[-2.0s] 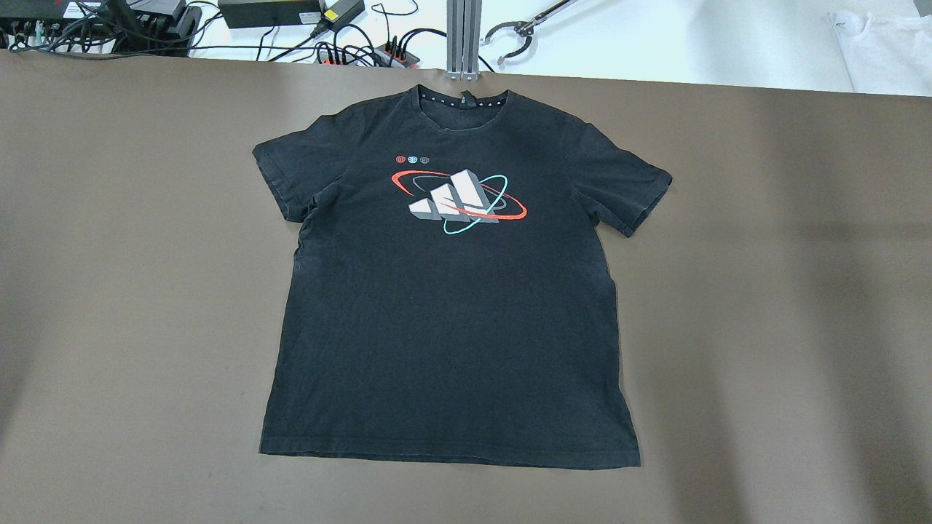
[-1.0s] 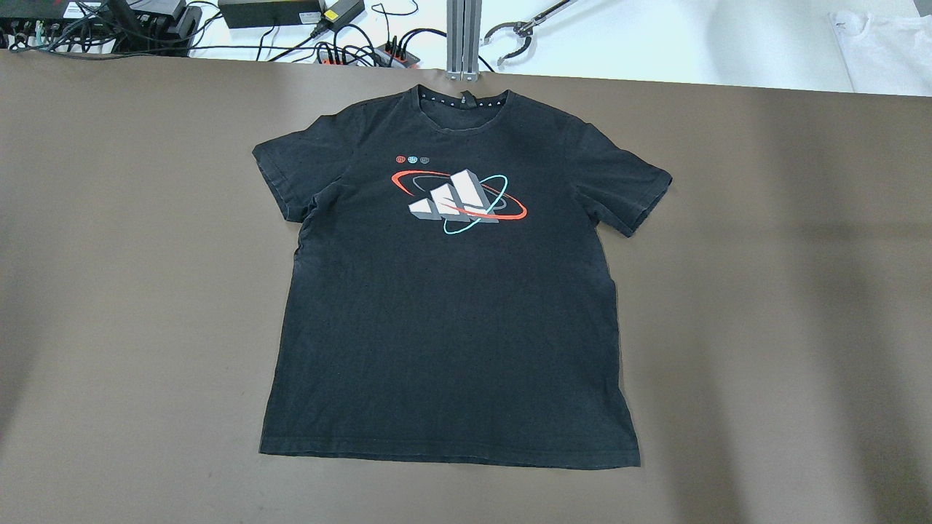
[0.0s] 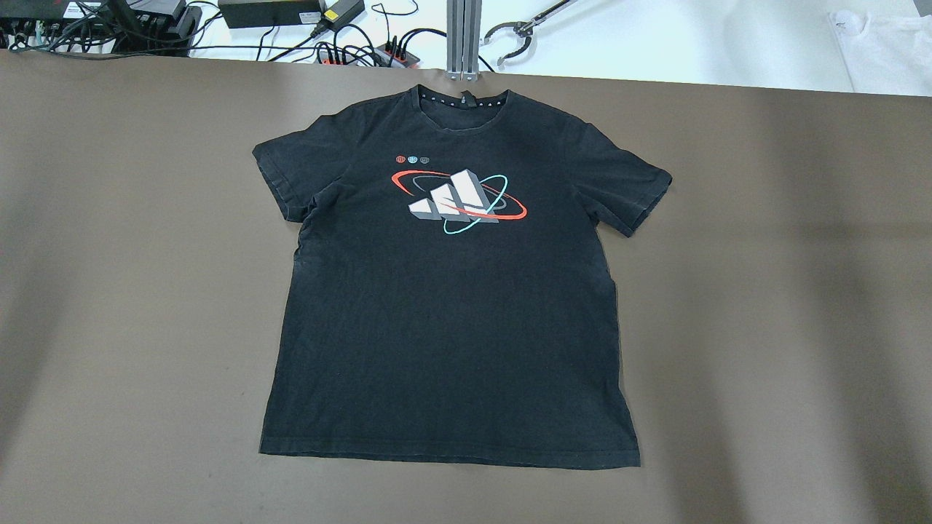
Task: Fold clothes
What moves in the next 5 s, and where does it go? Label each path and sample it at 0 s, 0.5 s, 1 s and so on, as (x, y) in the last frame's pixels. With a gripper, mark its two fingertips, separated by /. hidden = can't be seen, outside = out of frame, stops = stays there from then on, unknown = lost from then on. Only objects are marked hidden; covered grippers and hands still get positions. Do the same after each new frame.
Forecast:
robot's left gripper: outside outside outside (36, 74)/(88, 103) (170, 114)/(215, 134) (230, 139)/(271, 155) (235, 152)/(273, 167) (243, 153)/(273, 164) (252, 153)/(274, 161) (265, 152)/(269, 154) (276, 142)/(277, 142)
robot's right gripper: outside outside outside (898, 169)/outside (777, 178)/(832, 172) (736, 187)/(789, 182) (732, 190)/(785, 184) stops

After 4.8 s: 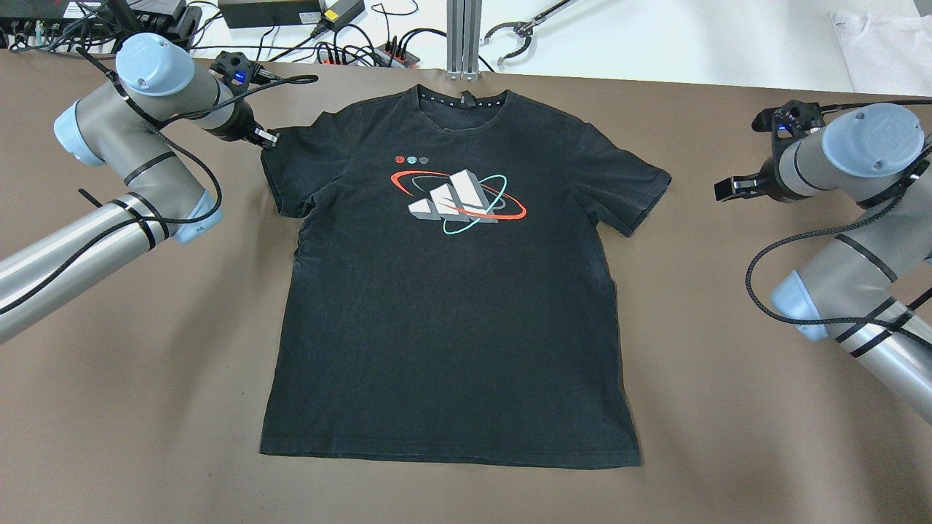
robot's left gripper: (270, 146)/(271, 147) (299, 142)/(300, 143) (360, 153)/(361, 153) (403, 167)/(404, 167) (409, 172)/(412, 172) (398, 168)/(435, 169) (390, 170)/(438, 171) stops
robot's right gripper: (727, 195)/(780, 188) (727, 195)/(780, 190) (727, 195)/(779, 190) (726, 195)/(779, 190) (723, 198)/(775, 192) (709, 199)/(759, 193) (665, 171)/(711, 171) (648, 173)/(690, 171) (655, 177)/(688, 171) (666, 182)/(680, 179) (667, 176)/(670, 175)

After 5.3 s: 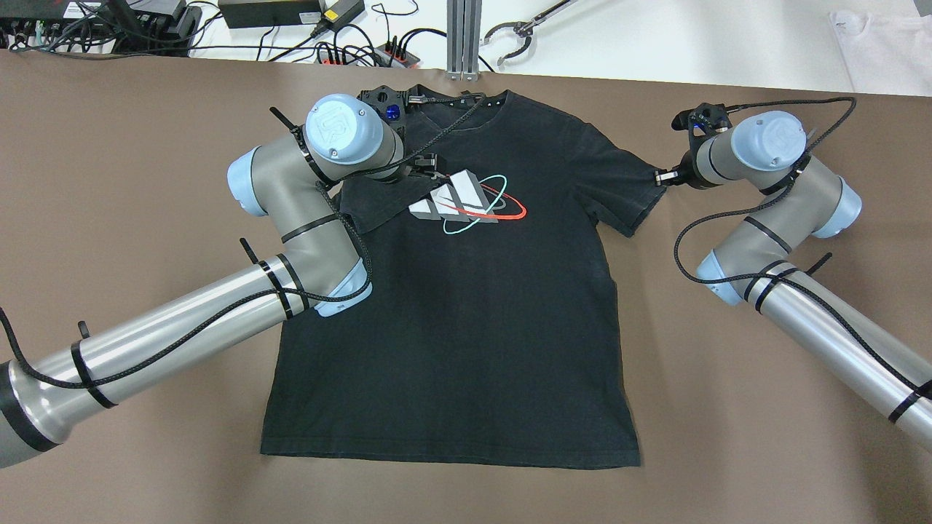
robot's left gripper: (388, 171)/(436, 173) (379, 168)/(426, 172) (368, 162)/(414, 167) (366, 161)/(413, 166) (367, 161)/(414, 165) (355, 199)/(402, 194) (324, 303)/(370, 285) (297, 388)/(343, 368) (249, 434)/(296, 416) (243, 446)/(290, 429) (256, 453)/(301, 437)
robot's right gripper: (660, 165)/(660, 165) (601, 149)/(601, 149) (531, 155)/(532, 155) (512, 157)/(512, 157) (491, 162)/(516, 166) (465, 221)/(513, 229) (490, 318)/(535, 340) (521, 392)/(567, 419) (603, 419)/(645, 446) (616, 423)/(659, 450) (616, 423)/(659, 450)

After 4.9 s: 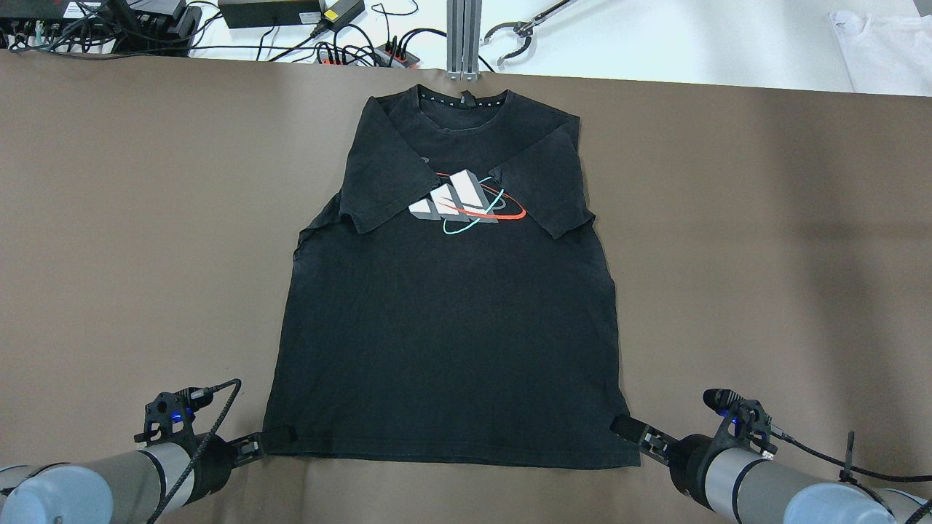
robot's left gripper: (254, 452)/(300, 436) (259, 453)/(296, 440) (269, 448)/(281, 444) (270, 446)/(271, 446) (264, 437)/(266, 437) (267, 429)/(268, 429) (268, 429)/(269, 429) (268, 429)/(269, 428) (264, 406)/(266, 406) (277, 349)/(279, 349) (259, 436)/(261, 436)
robot's right gripper: (616, 423)/(659, 450) (616, 423)/(659, 450) (615, 423)/(658, 450) (616, 423)/(659, 450) (618, 424)/(662, 450) (626, 433)/(666, 456) (618, 453)/(642, 467) (625, 457)/(632, 460) (617, 440)/(618, 440) (647, 388)/(648, 389) (643, 471)/(644, 471)

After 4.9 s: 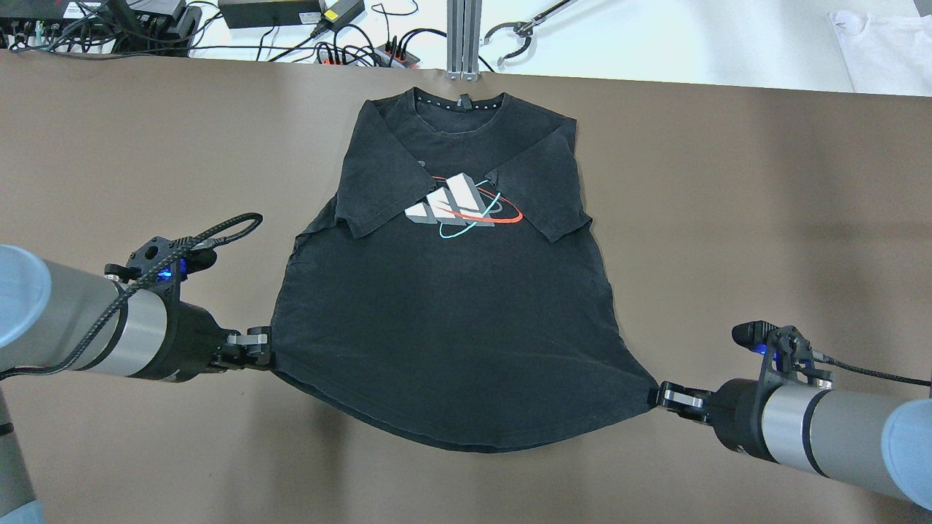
black T-shirt: (457, 281) (457, 299) (457, 316) (457, 334) (454, 304) (450, 268) (447, 262) (443, 257) stops
robot's left gripper: (263, 418)/(265, 417) (231, 498)/(233, 498) (250, 448)/(252, 448) (280, 326)/(282, 326) (299, 209)/(301, 209) (301, 148)/(303, 148) (297, 142)/(298, 142) (302, 152)/(305, 151) (263, 129)/(299, 130) (211, 202)/(257, 207) (233, 279)/(275, 283)
robot's right gripper: (644, 448)/(646, 448) outside (637, 515)/(639, 515) (598, 400)/(599, 400) (628, 302)/(630, 302) (641, 227)/(642, 227) (593, 188)/(594, 188) (601, 200)/(603, 201) (595, 194)/(623, 196) (584, 200)/(631, 200) (574, 203)/(621, 204)

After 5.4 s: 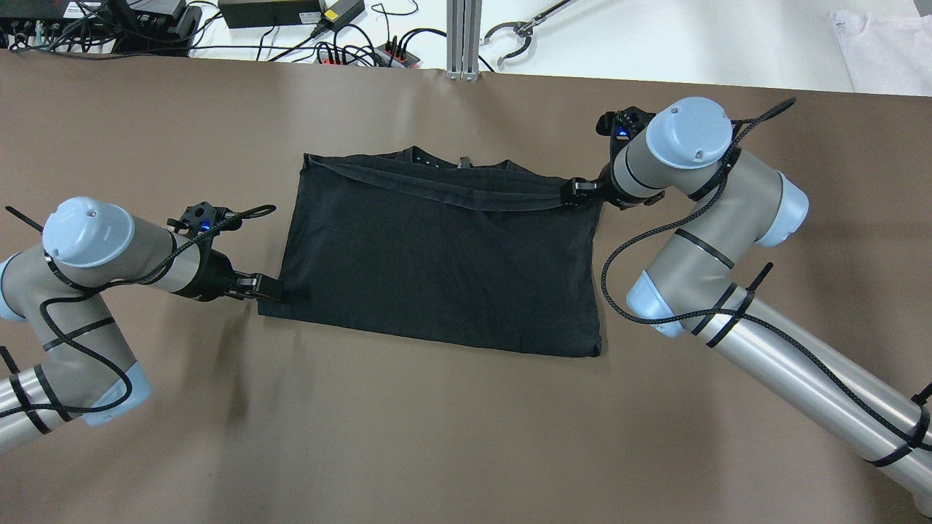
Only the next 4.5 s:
black T-shirt: (440, 253) (440, 253) (439, 253) (432, 247) (420, 226) (419, 203) stops
robot's left gripper: (251, 298)/(289, 301) (278, 300)/(286, 301) (282, 293)/(283, 293) (259, 209)/(260, 209) (291, 130)/(292, 130) (320, 100)/(321, 100) (283, 69)/(310, 72) (242, 73)/(288, 77) (239, 77)/(285, 82) (238, 80)/(284, 85)
robot's right gripper: (573, 204)/(620, 205) (575, 205)/(622, 206) (573, 207)/(621, 208) (574, 212)/(621, 213) (573, 214)/(620, 215) (571, 214)/(618, 214) (562, 221)/(609, 222) (540, 208)/(584, 216) (527, 215)/(564, 223) (527, 216)/(543, 220)

